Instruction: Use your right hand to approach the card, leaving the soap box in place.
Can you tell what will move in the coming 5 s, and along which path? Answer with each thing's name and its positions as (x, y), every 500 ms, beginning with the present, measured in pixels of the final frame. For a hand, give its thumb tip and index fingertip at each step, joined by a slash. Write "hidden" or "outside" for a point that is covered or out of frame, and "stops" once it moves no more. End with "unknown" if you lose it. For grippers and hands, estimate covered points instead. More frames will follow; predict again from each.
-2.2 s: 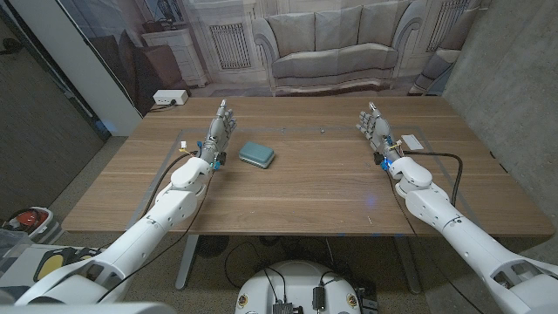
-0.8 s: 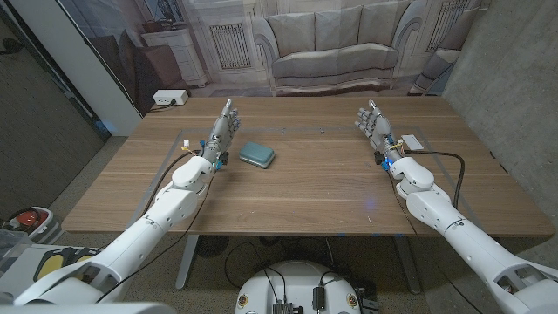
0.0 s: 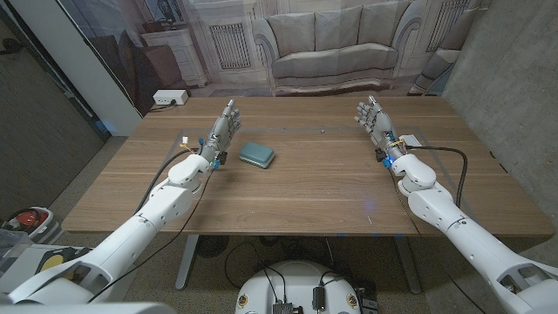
right robot hand: (371, 97)/(360, 104) (371, 94)/(362, 101) (373, 92)/(363, 99) (376, 89)/(365, 96) (379, 87)/(370, 94) (383, 85)/(374, 92) (389, 84)/(380, 90) (391, 84)/(384, 89) (394, 83)/(387, 87) (396, 83)/(390, 86) (398, 83)/(394, 86)

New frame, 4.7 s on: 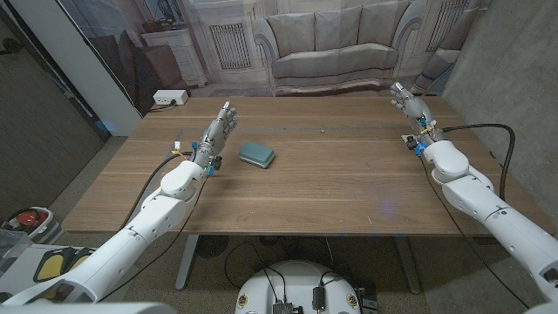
right robot hand: (397, 83)/(391, 86) (399, 83)/(396, 86) (401, 85)/(398, 87) (402, 85)/(402, 85) (403, 86)/(406, 85) (403, 87)/(408, 85) (404, 89)/(411, 86) (406, 93)/(412, 89) (405, 96)/(412, 92) (402, 98)/(411, 93) (399, 101)/(411, 94)

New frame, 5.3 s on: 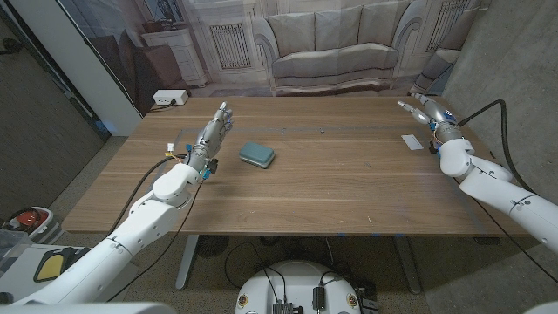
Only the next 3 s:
right robot hand: (398, 102)/(411, 94) (395, 106)/(411, 97) (394, 110)/(409, 99) (392, 114)/(408, 105) (391, 118)/(408, 109) (391, 122)/(408, 114) (390, 124)/(407, 117)

